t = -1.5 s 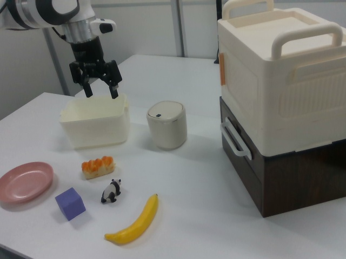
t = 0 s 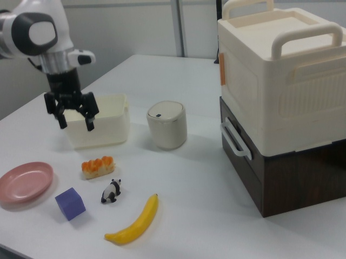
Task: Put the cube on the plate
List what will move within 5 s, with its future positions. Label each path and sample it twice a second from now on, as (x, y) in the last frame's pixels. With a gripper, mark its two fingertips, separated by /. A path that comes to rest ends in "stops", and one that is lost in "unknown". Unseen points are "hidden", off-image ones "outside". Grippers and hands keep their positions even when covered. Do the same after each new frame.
purple cube: (70, 204) (70, 204) (70, 203) (69, 195) (69, 188) (66, 181) (51, 181) (36, 181) (32, 181) stops
robot gripper: (64, 128)/(91, 130) (63, 156)/(85, 162) (63, 180)/(80, 189) (63, 179)/(79, 187) (63, 177)/(77, 186) (60, 175)/(73, 183) (39, 172)/(56, 176) (18, 169)/(38, 170) (34, 139)/(55, 140) (73, 112)/(95, 114) (95, 101)/(118, 104)

